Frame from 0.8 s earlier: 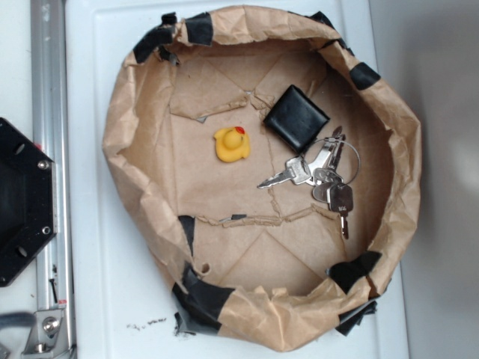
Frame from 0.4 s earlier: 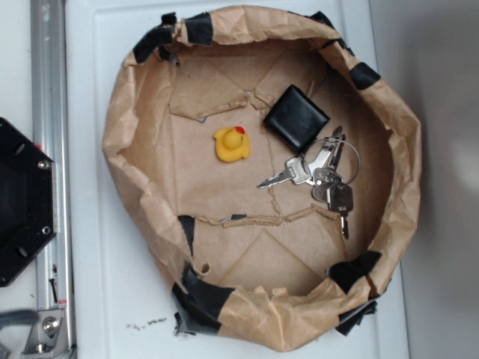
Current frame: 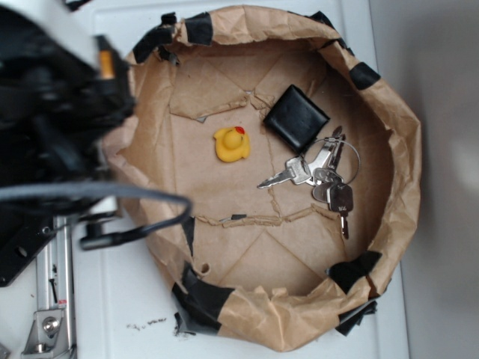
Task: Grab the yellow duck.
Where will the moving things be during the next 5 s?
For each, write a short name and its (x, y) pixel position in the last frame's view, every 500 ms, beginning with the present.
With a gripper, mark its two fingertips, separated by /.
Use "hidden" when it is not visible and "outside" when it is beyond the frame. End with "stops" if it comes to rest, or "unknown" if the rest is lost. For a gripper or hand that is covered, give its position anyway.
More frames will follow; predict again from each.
yellow rubber duck: (231, 144) hidden hidden hidden hidden hidden (252, 142) (257, 149) stops
robot's right gripper: (94, 94)/(103, 188) (208, 75)/(224, 157) (232, 116)/(237, 186) (227, 122)/(231, 191) (235, 133)/(237, 199) (246, 136)/(247, 200) (200, 88)/(204, 149) (191, 90)/(195, 140) (192, 106)/(194, 144) (225, 94)/(228, 164) (241, 108)/(246, 172)

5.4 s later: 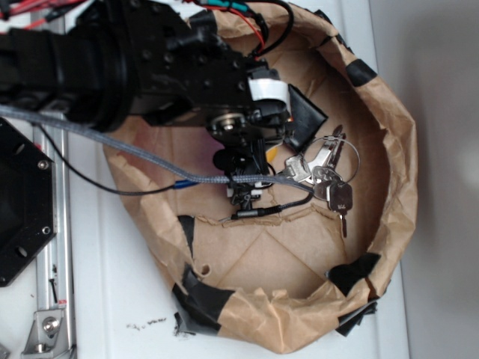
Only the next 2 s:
robot's right gripper: (249, 107)/(254, 169) (253, 110)/(259, 170) (253, 118)/(258, 162) (248, 118)/(253, 161) (217, 109)/(224, 157)

